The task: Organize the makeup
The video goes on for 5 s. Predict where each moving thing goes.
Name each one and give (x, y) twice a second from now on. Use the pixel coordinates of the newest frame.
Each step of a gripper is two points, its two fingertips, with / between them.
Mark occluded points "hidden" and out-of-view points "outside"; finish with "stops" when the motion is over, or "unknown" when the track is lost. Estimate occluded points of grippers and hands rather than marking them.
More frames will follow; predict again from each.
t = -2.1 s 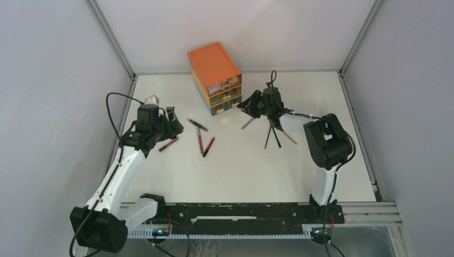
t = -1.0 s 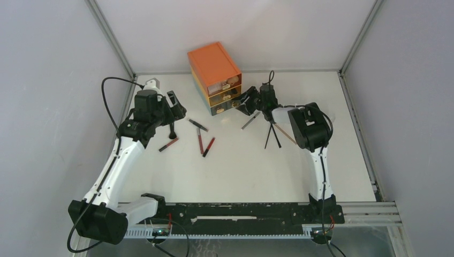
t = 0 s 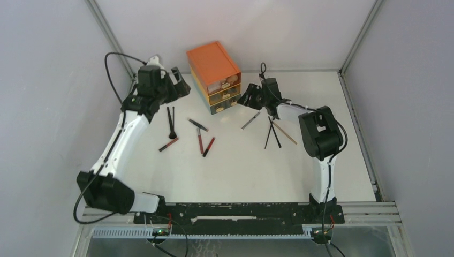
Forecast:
small translucent drawer with gold handle: (233, 100) (233, 100) (233, 100) (233, 106) (233, 111) stops
robot's left gripper: (172, 95)/(189, 88) (189, 82)/(205, 75) (196, 83)/(208, 78) (205, 81)/(207, 80) (201, 90)/(206, 88) stops
robot's right gripper: (238, 102)/(245, 104) (235, 105)/(245, 104) (234, 106)/(244, 105) (244, 109)/(254, 108) (237, 111)/(247, 110) (227, 123)/(239, 121) (236, 116)/(244, 121) (235, 117)/(239, 125) (233, 114)/(236, 122) (233, 113)/(236, 120) (233, 112)/(234, 116)

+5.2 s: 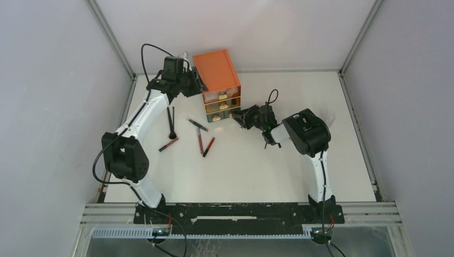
robot's left gripper: (202, 92)/(208, 90) (202, 92)/(208, 90) (200, 93)/(209, 90) (201, 98)/(213, 96) (201, 102)/(213, 99) stops
robot's right gripper: (233, 113)/(234, 116) (239, 124)/(240, 126) (240, 122)/(242, 129) (236, 118)/(239, 125) (235, 118)/(236, 123) (236, 121)/(237, 123) (239, 133)/(240, 135) (239, 114)/(245, 119) (240, 109)/(250, 112) (241, 112)/(250, 115) (242, 114)/(250, 116)

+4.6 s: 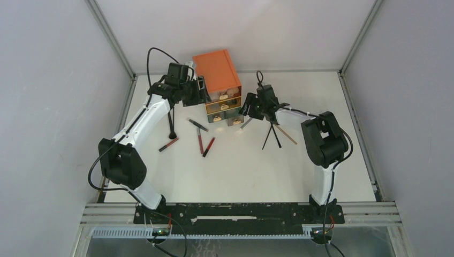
small translucent drawer with gold handle: (235, 117) (235, 118) (236, 121) (238, 124) (239, 125) (240, 126) (239, 126) (240, 128) stops
gray makeup pencil: (250, 119) (250, 120) (252, 121) (254, 123) (257, 124) (260, 126) (259, 125) stops
robot's left gripper: (199, 103)/(211, 100) (199, 103)/(211, 100) (199, 103)/(210, 100) (198, 102)/(210, 100) (199, 101)/(211, 100) (203, 104)/(216, 109) (201, 99)/(213, 103) (203, 99)/(215, 104) (203, 99)/(216, 103) (194, 82)/(213, 86) (192, 90)/(212, 93)
robot's right gripper: (241, 112)/(250, 115) (242, 115)/(250, 116) (243, 119)/(251, 120) (245, 123)/(253, 123) (245, 124)/(254, 125) (242, 121)/(251, 123) (242, 126)/(250, 127) (243, 128)/(251, 129) (247, 129)/(257, 129) (307, 106)/(323, 114) (320, 112)/(337, 121)

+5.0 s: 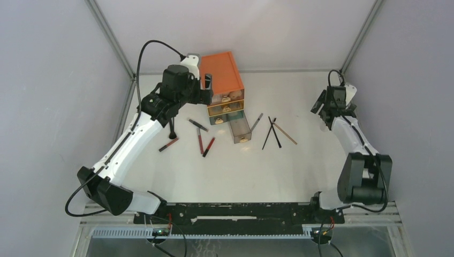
small clear bottle: (326, 122) (325, 123) (300, 121) (275, 119) (250, 116) (242, 119) (240, 120) (238, 111) (237, 107) (237, 113) (239, 121)
robot's left gripper: (192, 89)/(212, 92) (192, 90)/(212, 93) (192, 91)/(212, 94) (185, 91)/(206, 94) (170, 96)/(191, 97) (170, 96)/(191, 97) (174, 98)/(195, 99) stops
robot's right gripper: (320, 111)/(337, 120) (320, 118)/(334, 124) (323, 117)/(331, 120) (267, 101)/(275, 101) (240, 112)/(248, 109) (235, 116)/(242, 112) (237, 119)/(249, 113) (238, 109)/(250, 108) (233, 108)/(242, 107) (236, 108)/(240, 107) (238, 124)/(242, 123)

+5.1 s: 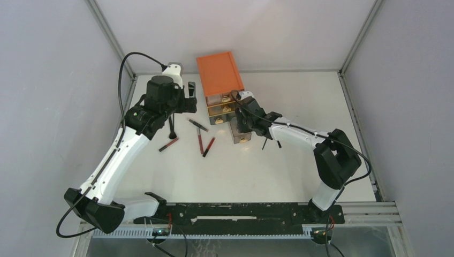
small translucent drawer with gold handle: (240, 130) (240, 130) (240, 130) (239, 126) (236, 118) stops
robot's left gripper: (174, 98)/(195, 100) (174, 98)/(195, 100) (183, 93)/(203, 93) (194, 90)/(212, 89) (197, 90)/(215, 89) (196, 89)/(214, 88) (186, 106)/(204, 104) (207, 126)/(222, 123) (210, 125)/(221, 122) (215, 125)/(229, 123) (216, 125)/(230, 123)
robot's right gripper: (239, 127)/(242, 126) (241, 123)/(245, 123) (249, 141)/(255, 140) (245, 147)/(248, 147) (241, 122)/(244, 123) (238, 118)/(242, 120) (245, 120)/(253, 122) (267, 111)/(276, 114) (272, 115)/(281, 118) stops

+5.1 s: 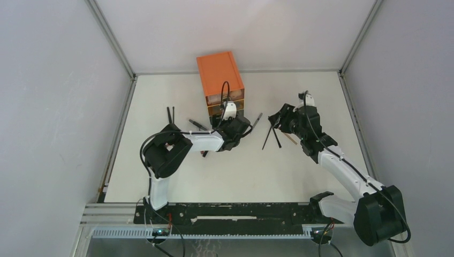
robot's left gripper: (216, 125)/(230, 123) (214, 125)/(228, 124) (214, 122)/(225, 121) (215, 122)/(222, 122) (214, 121)/(223, 120) (211, 122)/(222, 121) (215, 120)/(224, 119) (214, 119)/(222, 118) (190, 91)/(207, 88) (192, 89)/(205, 85) (205, 90)/(213, 87)
robot's right gripper: (270, 118)/(279, 120) (268, 121)/(277, 123) (266, 122)/(276, 124) (265, 123)/(274, 124) (264, 124)/(273, 125) (263, 124)/(272, 126) (262, 125)/(270, 127) (261, 126)/(270, 127) (252, 128)/(260, 130) (230, 131)/(236, 136) (227, 125)/(232, 131)

